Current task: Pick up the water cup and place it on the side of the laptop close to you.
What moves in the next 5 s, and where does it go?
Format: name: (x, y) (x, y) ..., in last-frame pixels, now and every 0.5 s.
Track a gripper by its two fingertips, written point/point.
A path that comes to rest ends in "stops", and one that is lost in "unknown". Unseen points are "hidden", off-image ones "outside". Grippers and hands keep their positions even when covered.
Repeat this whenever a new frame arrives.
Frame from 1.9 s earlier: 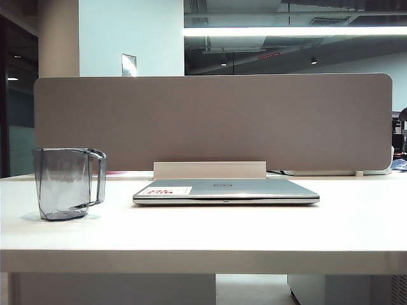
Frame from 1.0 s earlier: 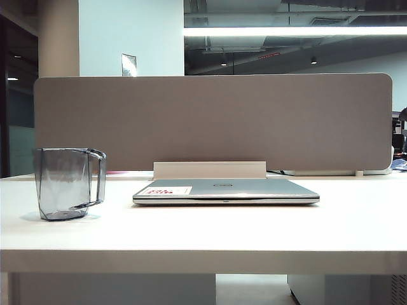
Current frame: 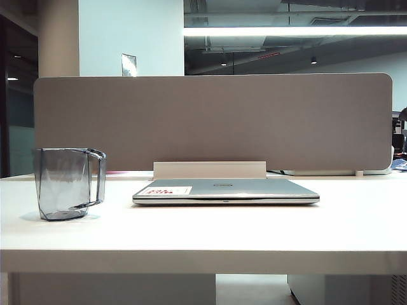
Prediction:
robot's left gripper: outside (21, 79)/(21, 79) (67, 110)/(67, 110) (93, 154)/(93, 154) (92, 174)/(92, 174) (87, 186)/(92, 187) (94, 185)/(108, 186) (89, 181)/(112, 183) (100, 184)/(123, 186) (106, 183)/(118, 184) (109, 181)/(114, 181)

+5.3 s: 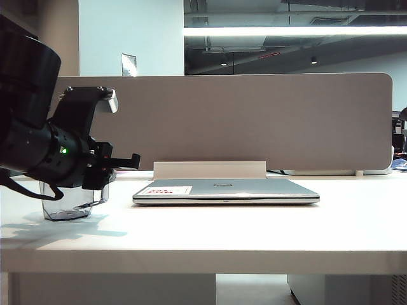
clear plastic cup with handle: (71, 184) (103, 169) (154, 166) (204, 173) (227, 182) (230, 186) (232, 186) stops
robot's left gripper: (112, 177)/(114, 177) (121, 168)/(122, 168) (212, 134)/(213, 134) (249, 160)/(250, 159) (267, 170)/(270, 170) (266, 183)/(278, 181) (271, 175)/(289, 174) (268, 183)/(286, 183) (273, 190)/(293, 192) (269, 140)/(284, 141) (200, 46)/(201, 47)

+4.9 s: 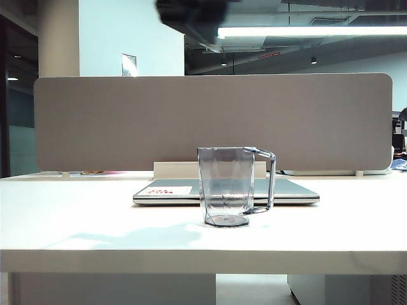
robot's left gripper: (212, 44)/(213, 44) (163, 86)/(163, 86) (104, 97)/(104, 97) (85, 96)/(86, 96) (2, 90)/(2, 90) outside outside outside stops

